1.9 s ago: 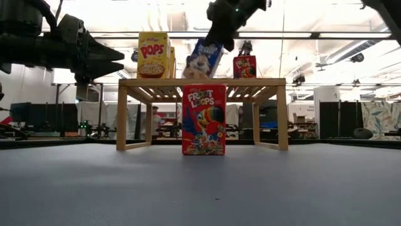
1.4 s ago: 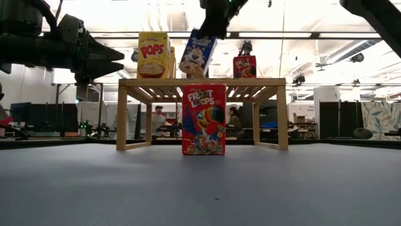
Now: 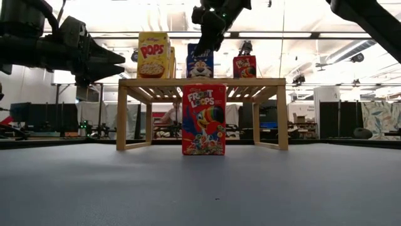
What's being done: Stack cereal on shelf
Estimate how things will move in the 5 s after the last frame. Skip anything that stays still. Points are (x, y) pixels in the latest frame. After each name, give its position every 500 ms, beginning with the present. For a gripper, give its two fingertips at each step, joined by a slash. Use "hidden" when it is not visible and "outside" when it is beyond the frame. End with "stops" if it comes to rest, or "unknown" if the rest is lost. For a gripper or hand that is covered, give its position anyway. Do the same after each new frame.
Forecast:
robot's left gripper: (124, 70)/(124, 61) (124, 70)/(124, 61) (124, 70)/(124, 61) (124, 69)/(124, 61) (124, 69)/(124, 61) (124, 67)/(124, 58) (123, 68)/(120, 57) (95, 44)/(81, 27) (46, 11)/outside outside outside
robot's right gripper: (194, 57)/(194, 60) (193, 56)/(195, 60) (194, 55)/(195, 60) (195, 49)/(197, 56) (196, 45)/(198, 51) (208, 25)/(209, 32) (226, 2)/(222, 12) (244, 2)/(237, 12) (259, 5)/(251, 17) outside/(251, 7) outside/(250, 3)

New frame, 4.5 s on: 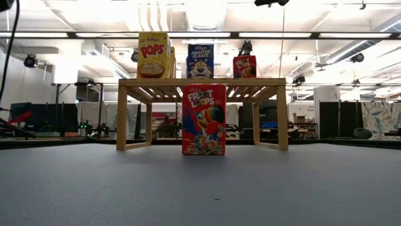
blue Frosted Flakes box: hidden hidden hidden hidden hidden hidden hidden hidden hidden (30, 19) (77, 9)
robot's left gripper: outside outside outside outside outside outside outside outside outside (32, 5)/outside outside
robot's right gripper: outside/(251, 7) outside/(250, 3) outside/(249, 0) outside outside outside outside outside outside outside outside/(235, 2)

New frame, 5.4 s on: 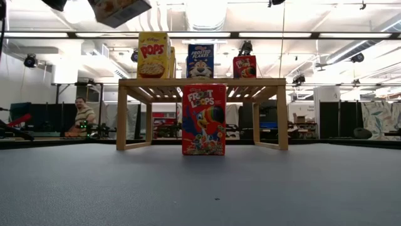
blue Frosted Flakes box: (115, 1) (130, 5) (134, 7) (136, 9) (138, 11) (140, 14) (141, 14) (74, 115) (36, 133) stops
robot's left gripper: outside outside outside outside outside (128, 7)/outside (128, 8)/outside (127, 13)/outside (126, 23)/(126, 11) (96, 63)/(95, 57) (78, 73)/(74, 70)
robot's right gripper: outside outside outside outside outside outside/(219, 4) outside/(168, 10) outside/(143, 14) outside outside/(174, 12) (182, 2)/(178, 20)

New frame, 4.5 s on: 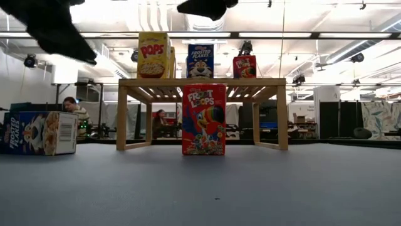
blue Frosted Flakes box: (36, 133) (36, 133) (36, 133) (36, 133) (38, 133) (40, 133) (59, 124) (109, 94) (111, 133) stops
robot's left gripper: (96, 63)/(95, 57) (78, 73)/(74, 70) (47, 102)/(36, 104) (53, 105)/(38, 109) (58, 118)/(42, 124) (60, 131)/(42, 137) (95, 115)/(87, 113) (139, 79)/(132, 72) (146, 112)/(135, 105) (121, 86)/(104, 76) (90, 106)/(68, 95)
robot's right gripper: outside/(174, 12) (182, 2)/(178, 20) (184, 4)/(181, 24) (183, 2)/(180, 23) (183, 2)/(180, 23) (183, 3)/(181, 24) (183, 3)/(181, 24) (187, 9)/(183, 29) (188, 8)/(183, 29) (191, 11)/(186, 32) (190, 10)/(185, 30)

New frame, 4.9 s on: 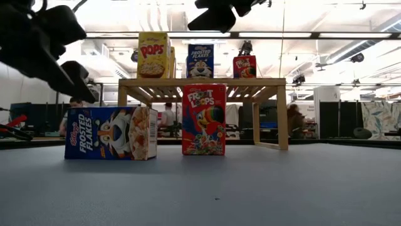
blue Frosted Flakes box: (111, 133) (111, 133) (111, 133) (111, 133) (123, 103) (138, 66) (153, 46) (163, 49) (165, 45) (166, 44) (170, 36)
robot's left gripper: (93, 100)/(72, 88) (88, 123)/(67, 119) (92, 137)/(70, 139) (95, 147)/(78, 152) (99, 128)/(89, 130) (117, 65)/(109, 62) (127, 53)/(120, 51) (135, 50)/(129, 51) (140, 41)/(135, 42) stops
robot's right gripper: (190, 10)/(185, 30) (189, 8)/(184, 28) (187, 5)/(182, 26) (188, 6)/(183, 26) (188, 6)/(183, 26) (188, 24)/(188, 42) (172, 10)/(176, 29) (149, 17)/(156, 33) (146, 32)/(152, 44) (148, 34)/(152, 41) (151, 28)/(154, 34)

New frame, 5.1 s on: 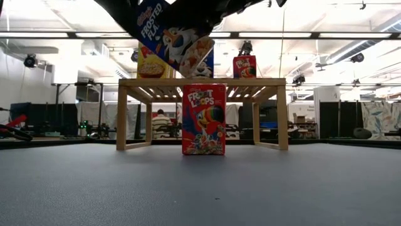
blue Frosted Flakes box: (171, 34) (202, 9) (222, 12) (198, 35) (196, 46) (197, 49) (196, 53) (196, 56) stops
robot's left gripper: (141, 36)/(133, 36) outside outside outside outside outside outside outside outside stops
robot's right gripper: (153, 26)/(155, 31) outside/(185, 3) outside (195, 23)/(196, 28) (194, 34)/(195, 38) (194, 42)/(195, 45) (192, 51)/(194, 55) (189, 63)/(191, 66) stops

